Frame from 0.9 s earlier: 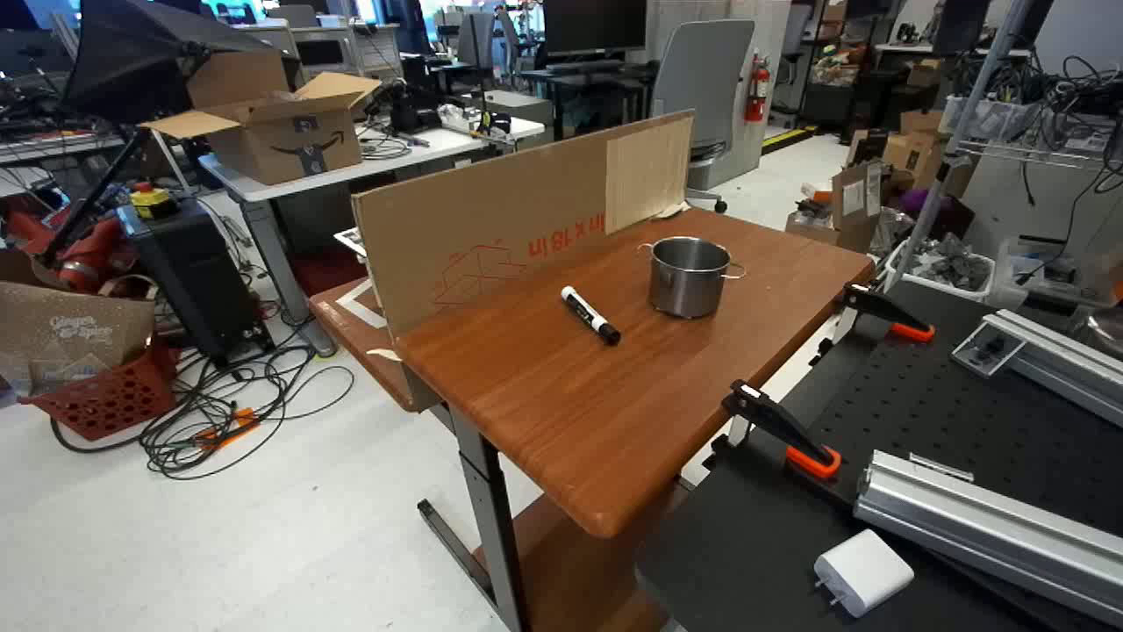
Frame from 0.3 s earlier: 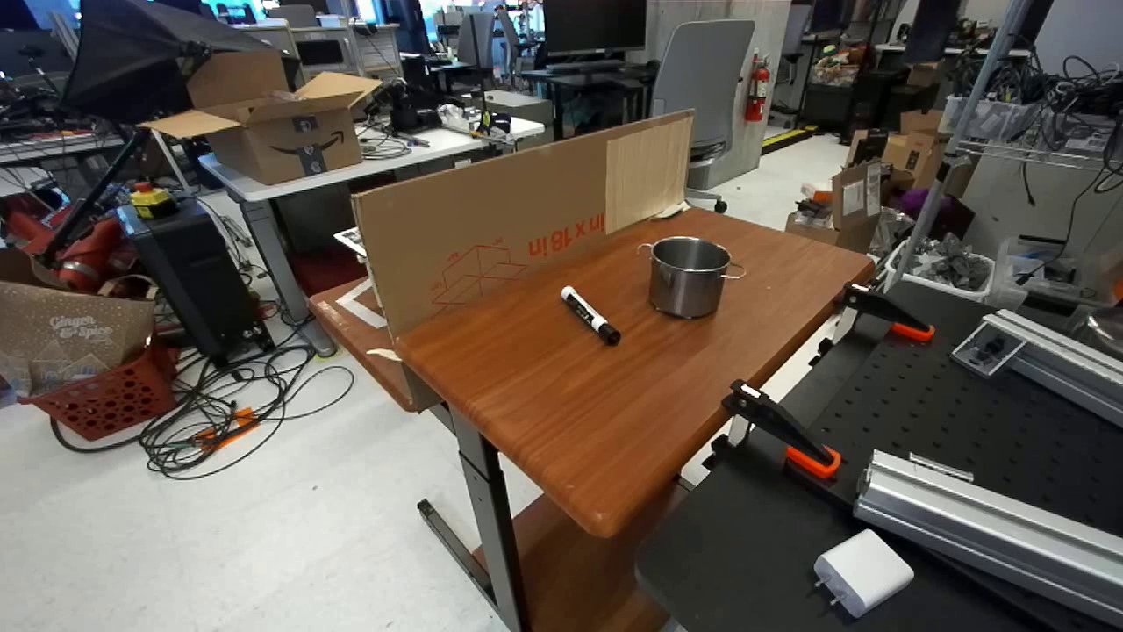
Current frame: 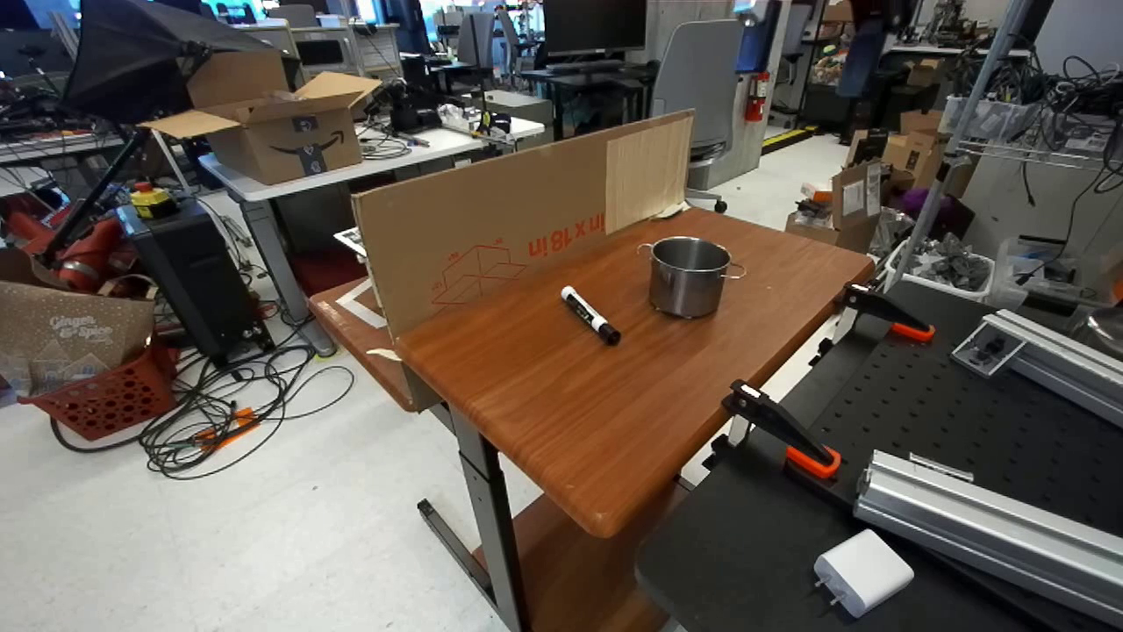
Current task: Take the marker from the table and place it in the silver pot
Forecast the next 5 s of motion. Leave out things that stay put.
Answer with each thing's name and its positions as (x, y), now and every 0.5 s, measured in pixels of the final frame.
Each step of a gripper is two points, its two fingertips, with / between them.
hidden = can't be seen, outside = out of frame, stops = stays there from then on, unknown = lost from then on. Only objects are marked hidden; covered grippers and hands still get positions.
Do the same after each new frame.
black and white marker: (590, 316) (590, 316) (590, 316) (590, 316) (590, 316) (590, 316) (590, 316) (591, 315) (586, 312) (573, 305) (591, 271)
gripper: (853, 90)/(759, 71) (748, 151)/(655, 143) (689, 193)/(604, 195) (669, 245)/(587, 258) (653, 274)/(575, 288) (653, 312)/(578, 331) (652, 323)/(582, 343) (621, 333)/(585, 344) (612, 333)/(594, 339) (593, 329)/(575, 335) (608, 287)/(589, 292)

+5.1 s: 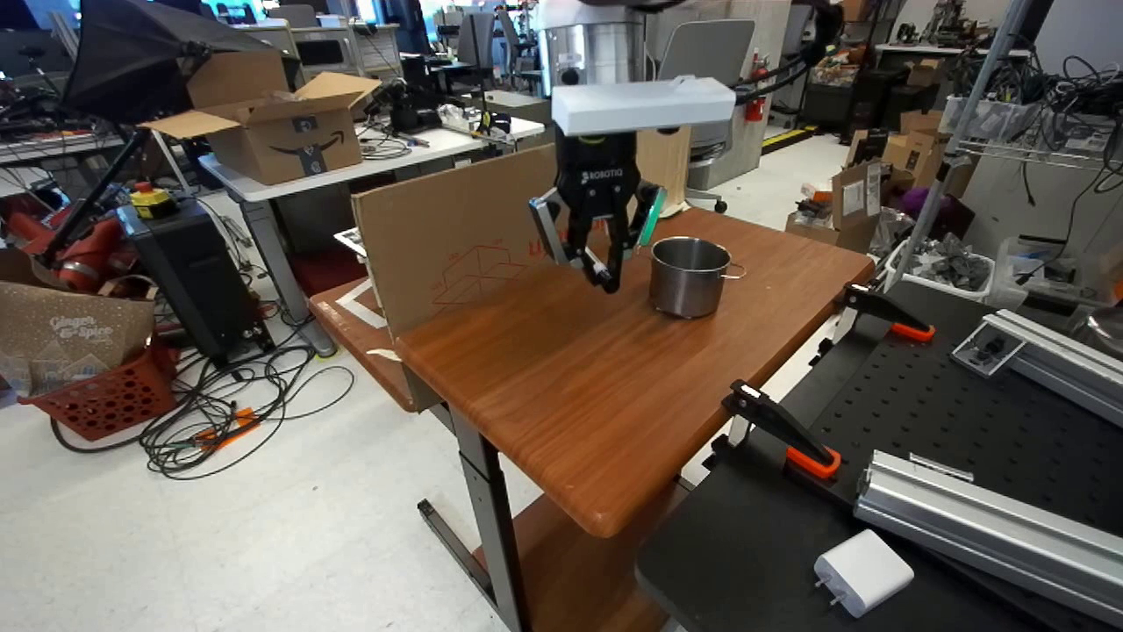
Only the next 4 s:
black and white marker: (595, 265) (656, 252) (674, 253) (689, 255) (699, 257) (697, 257) (695, 261) (695, 269) (695, 274)
gripper: (614, 283)/(595, 287) (673, 268)/(653, 272) (715, 259)/(696, 263) (733, 255)/(714, 259) (728, 271)/(711, 275) (725, 272)/(708, 276) (731, 268)/(696, 276) (737, 253)/(674, 267) (736, 230)/(671, 242)

